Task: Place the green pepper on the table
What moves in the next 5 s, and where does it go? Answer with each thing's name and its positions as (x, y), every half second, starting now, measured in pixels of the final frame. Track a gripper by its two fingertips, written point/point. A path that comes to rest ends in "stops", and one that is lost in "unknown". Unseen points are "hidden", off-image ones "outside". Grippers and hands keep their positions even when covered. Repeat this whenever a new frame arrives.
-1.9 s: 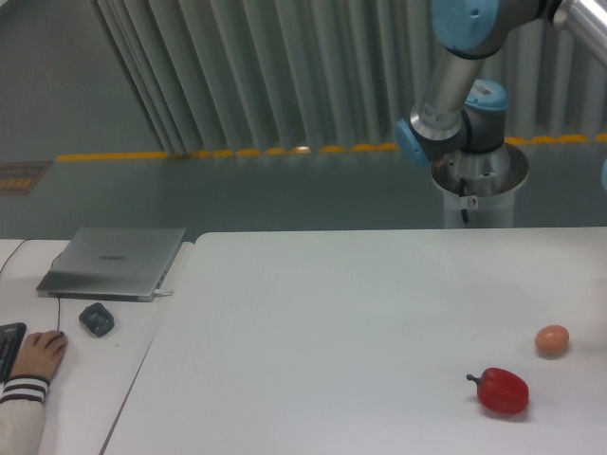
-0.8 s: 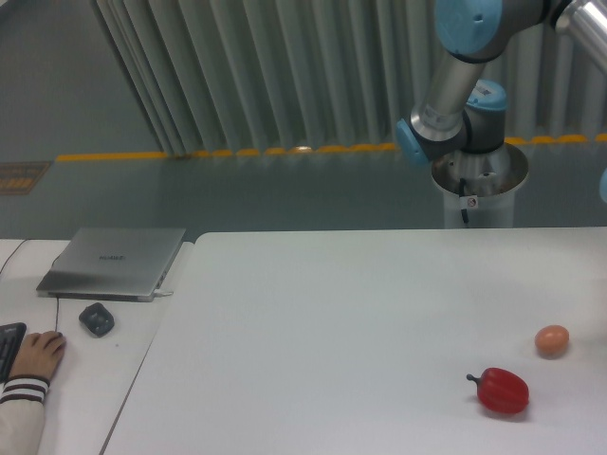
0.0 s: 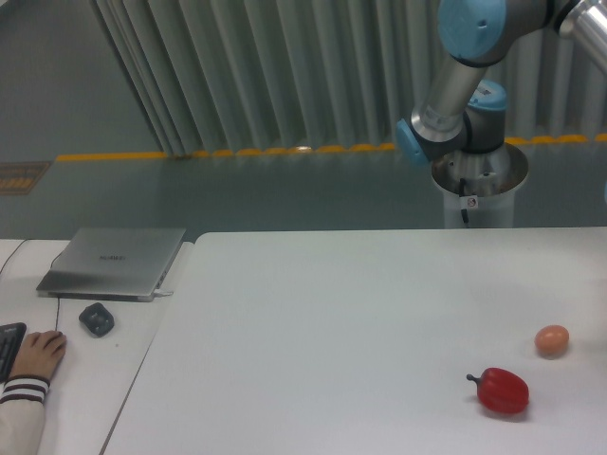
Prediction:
gripper: outside outside outside outside outside outside outside outside outside/(575, 344) (603, 362)/(568, 349) outside/(562, 339)

